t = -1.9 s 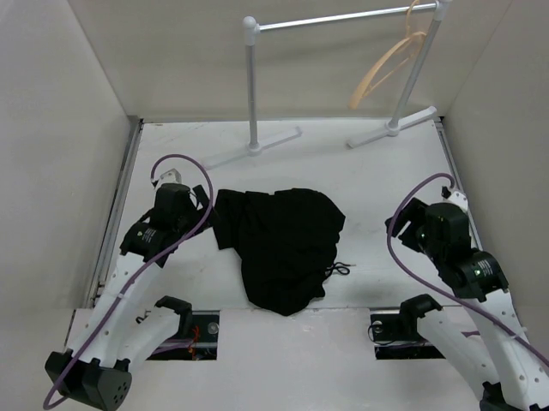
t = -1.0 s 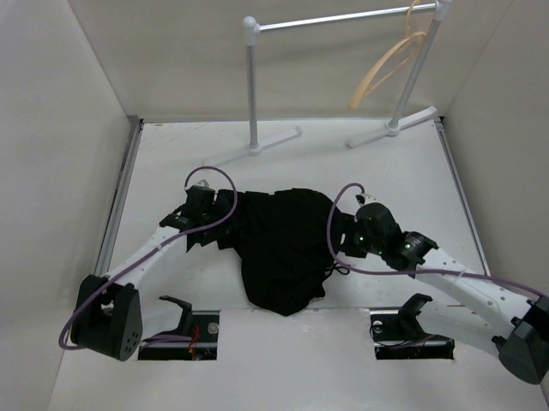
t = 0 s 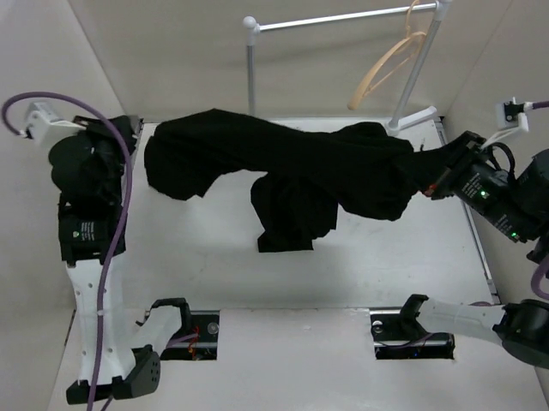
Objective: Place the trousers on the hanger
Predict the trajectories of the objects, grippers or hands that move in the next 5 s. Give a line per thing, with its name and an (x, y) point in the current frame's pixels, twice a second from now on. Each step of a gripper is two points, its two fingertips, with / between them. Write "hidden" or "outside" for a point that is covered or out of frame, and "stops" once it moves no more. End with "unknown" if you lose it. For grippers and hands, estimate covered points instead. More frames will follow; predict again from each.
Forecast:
black trousers: (287, 167) (294, 233) (294, 233) (294, 233) (293, 232) (275, 223) (272, 230) (270, 242) (270, 246) (270, 246) (277, 241)
robot's left gripper: (127, 117)/(129, 115) (197, 166)/(211, 156) (158, 215)/(175, 197) (159, 202)/(172, 185) (164, 192)/(166, 190) (115, 149)/(116, 146) (118, 181)/(119, 179) (130, 185)/(131, 182) (131, 188)/(132, 185) (131, 188)/(132, 185) (122, 181)/(123, 178)
robot's right gripper: (391, 152)/(391, 152) (367, 209)/(367, 209) (379, 220)/(398, 231) (378, 193)/(396, 206) (384, 190)/(384, 190) (353, 199)/(360, 200) (356, 198)/(374, 206) (298, 271)/(315, 270) (338, 205)/(347, 209) (335, 227)/(339, 229) (378, 206)/(378, 206)

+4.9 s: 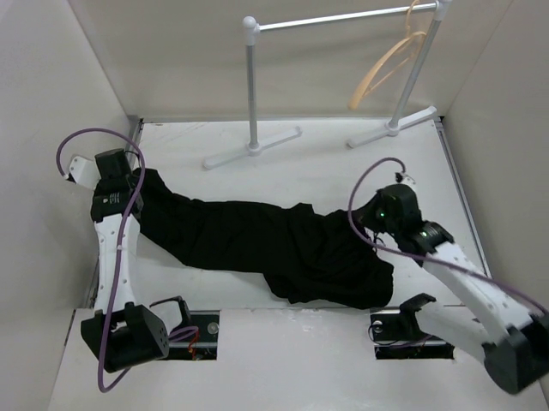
black trousers: (274, 245) (290, 226) (302, 208) (305, 201) stops
robot's left gripper: (130, 186)/(131, 183) (108, 176)/(109, 173) (138, 166)/(143, 155) (140, 187)/(148, 170) (152, 201)/(154, 198) (140, 195)/(144, 182) (154, 190)/(156, 186) (146, 192)/(150, 182) (127, 212)/(130, 189) (148, 217)/(151, 194) (160, 203)/(160, 200)
robot's right gripper: (356, 212)/(356, 212) (431, 195)/(431, 195) (421, 154)/(423, 158) (405, 163)/(405, 163) (365, 211)/(374, 220) (359, 220)/(371, 231) (343, 230)/(356, 239) (339, 231)/(353, 240) (337, 232)/(340, 233) (318, 233)/(332, 237) (316, 236)/(329, 240)

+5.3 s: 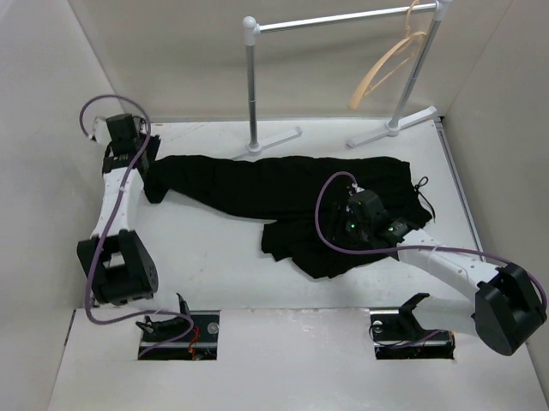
robot's left gripper: (157, 144)/(158, 141) (157, 218)/(163, 202) (161, 189)/(163, 183) (162, 124)/(163, 121) (160, 215)/(162, 213) (184, 245)/(198, 230) (143, 209)/(148, 190) (149, 205)/(151, 199) (131, 162)/(134, 154) (227, 198)/(232, 194) (266, 270)/(279, 265)
robot's right gripper: (316, 236)/(329, 239) (317, 237)/(330, 241) (314, 240)/(328, 244) (315, 237)/(330, 241) (315, 237)/(330, 241) (312, 233)/(329, 237) (315, 238)/(317, 238) (311, 240)/(316, 241) (313, 232)/(328, 237) (323, 232)/(325, 233) (333, 235)/(337, 236)

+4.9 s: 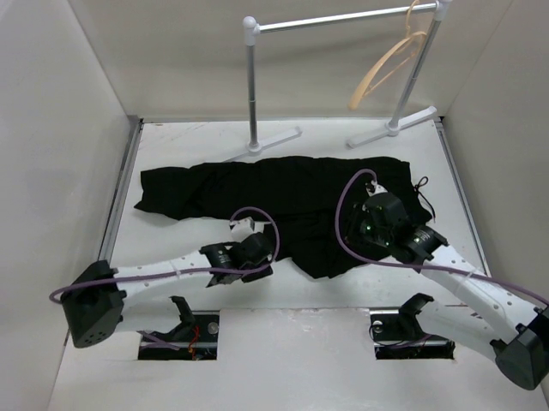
black trousers: (301, 204) (301, 204) (297, 209) (290, 213) (275, 219) (271, 220) (271, 220) (271, 220) (271, 219) (267, 223) (267, 223)
robot's left gripper: (261, 272)/(271, 269) (283, 251)/(287, 249) (241, 244)/(244, 242) (144, 223)/(146, 221) (95, 241)/(97, 238) (110, 229)/(114, 224) (137, 235)/(148, 219) (143, 274)/(147, 258) (137, 246)/(138, 243) (124, 276)/(129, 258) (124, 265)/(128, 255)
robot's right gripper: (331, 233)/(335, 234) (338, 237)/(342, 239) (341, 231)/(354, 238) (345, 232)/(360, 241) (355, 235)/(364, 241) (369, 230)/(385, 243) (394, 239)/(394, 239) (375, 231)/(387, 244) (370, 229)/(383, 243) (363, 233)/(377, 246) (376, 236)/(381, 241)

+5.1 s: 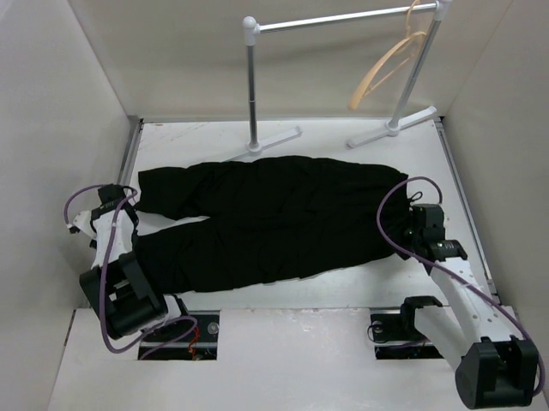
black trousers: (267, 223) (267, 223) (281, 227) (280, 224) (280, 224) (280, 224) (280, 224) (280, 224) (280, 224) (283, 211) (284, 196)
robot's left gripper: (123, 259)/(125, 254) (148, 239)/(154, 228) (156, 264)/(165, 249) (153, 244)/(155, 241) (139, 237)/(146, 223) (145, 285)/(149, 269) (148, 286)/(149, 279) (152, 267)/(152, 264) (149, 256)/(149, 254) (144, 249)/(145, 247) (129, 198)/(130, 195)
robot's right gripper: (382, 233)/(391, 244) (399, 243)/(402, 248) (429, 239)/(432, 247) (414, 232)/(424, 252) (388, 242)/(388, 242) (370, 244)/(375, 249) (376, 238)/(388, 251) (408, 242)/(414, 256) (398, 255)/(404, 266) (407, 250)/(407, 250) (416, 205)/(416, 205)

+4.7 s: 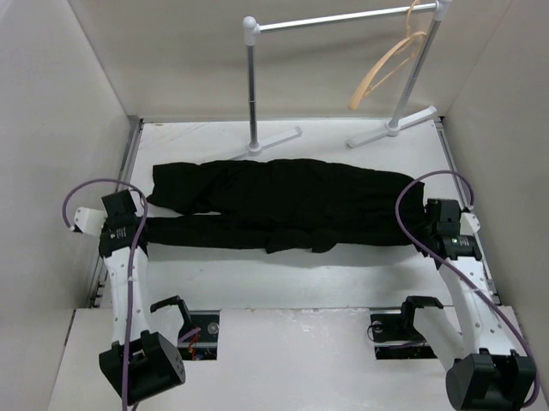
black trousers: (284, 206) (284, 192) (284, 182) (285, 184) (285, 184) (284, 184) (281, 193) (275, 211) (274, 218) stops
robot's left gripper: (133, 231)/(134, 228) (136, 174)/(137, 172) (145, 142)/(151, 134) (152, 200)/(161, 186) (170, 211)/(176, 193) (169, 197)/(170, 191) (156, 205)/(157, 203) (137, 241)/(141, 231) (151, 219)/(160, 202) (203, 223)/(215, 210) (204, 225)/(216, 212)
robot's right gripper: (413, 236)/(413, 236) (413, 181)/(413, 181) (400, 144)/(406, 155) (397, 174)/(397, 174) (404, 189)/(411, 206) (404, 198)/(406, 204) (415, 195)/(415, 195) (413, 224)/(415, 229) (420, 205)/(428, 224) (419, 214)/(426, 238) (416, 212)/(417, 218)

